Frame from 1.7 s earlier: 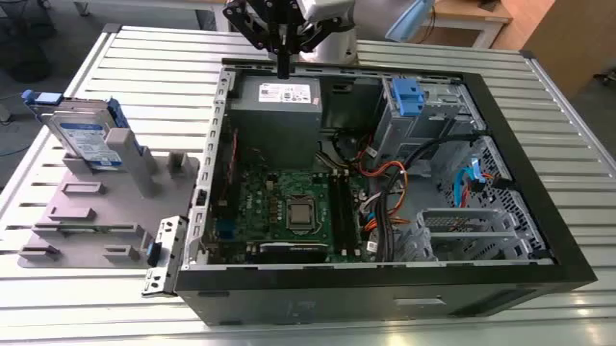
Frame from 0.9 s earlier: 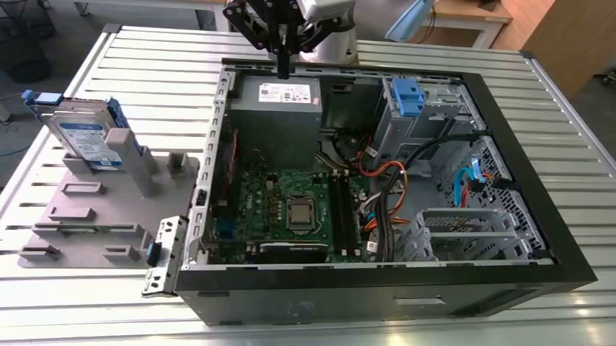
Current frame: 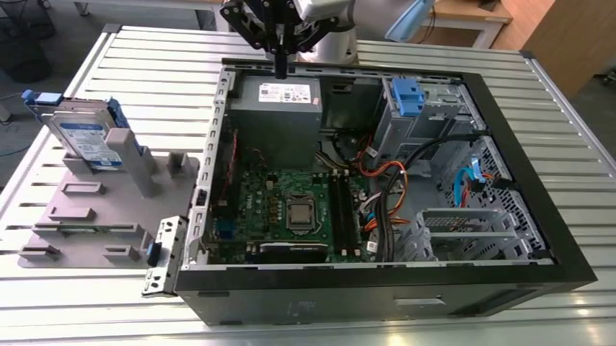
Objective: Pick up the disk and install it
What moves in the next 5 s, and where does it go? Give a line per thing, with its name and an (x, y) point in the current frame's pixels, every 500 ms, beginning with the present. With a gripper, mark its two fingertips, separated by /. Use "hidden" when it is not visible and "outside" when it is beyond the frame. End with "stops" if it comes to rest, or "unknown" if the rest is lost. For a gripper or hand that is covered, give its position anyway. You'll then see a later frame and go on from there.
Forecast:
black robot gripper: (278, 77)/(284, 77) (277, 77)/(283, 77) (276, 77)/(282, 77) (275, 77)/(280, 77) (274, 77)/(280, 77) (273, 77)/(279, 77) (269, 77)/(275, 77) (266, 77)/(272, 77) (264, 77)/(270, 77) stops

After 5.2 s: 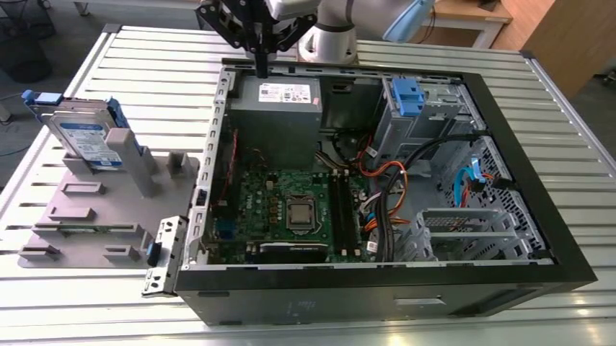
black robot gripper: (259, 76)/(265, 76) (254, 76)/(260, 76) (249, 76)/(255, 76) (244, 76)/(250, 76) (241, 76)/(247, 76) (239, 76)/(245, 76) (237, 76)/(243, 76) (234, 76)/(240, 76) stops

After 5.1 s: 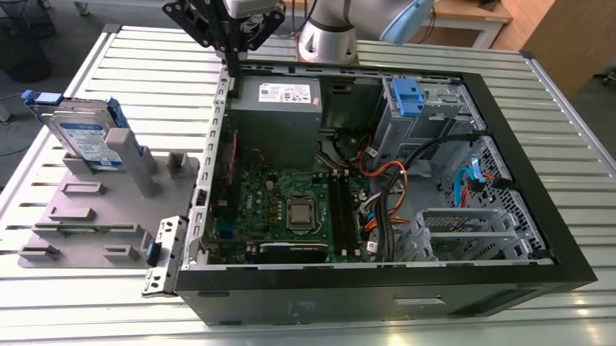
black robot gripper: (231, 76)/(237, 76) (225, 76)/(231, 76) (219, 75)/(225, 75) (213, 75)/(219, 75) (204, 75)/(210, 75) (193, 75)/(199, 75) (181, 74)/(188, 74) (165, 74)/(172, 73) (151, 74)/(158, 73) (140, 73)/(146, 73) (127, 73)/(134, 72)

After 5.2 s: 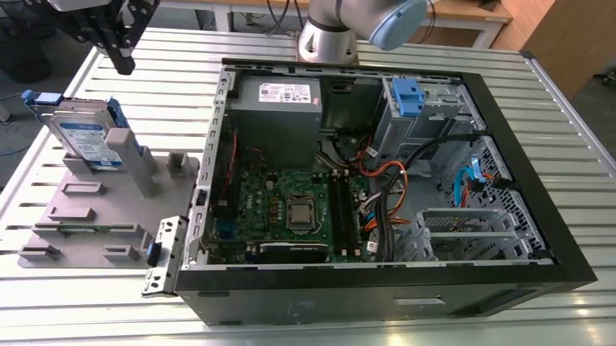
black robot gripper: (122, 73)/(129, 72) (110, 72)/(117, 72) (101, 72)/(108, 72) (96, 72)/(103, 71) (95, 72)/(102, 71) (94, 72)/(101, 71) (92, 72)/(99, 71) (82, 72)/(89, 71) (72, 72)/(78, 71) (62, 71)/(68, 70) (58, 71)/(64, 70)

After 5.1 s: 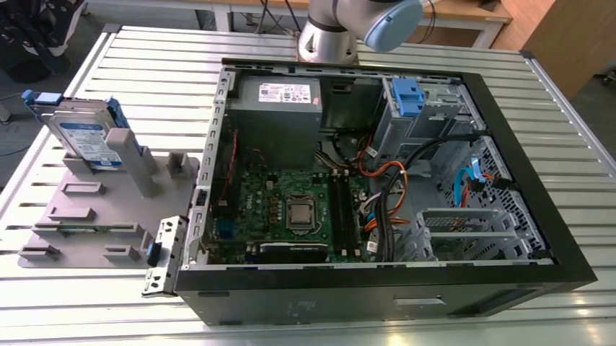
black robot gripper: (57, 71)/(64, 70) (56, 71)/(63, 70) (56, 72)/(62, 71) (55, 75)/(62, 74) (55, 77)/(61, 77) (54, 80)/(61, 79) (55, 85)/(62, 84) (58, 91)/(65, 90) (59, 94)/(66, 93) (58, 96)/(65, 95) (57, 98)/(64, 97)

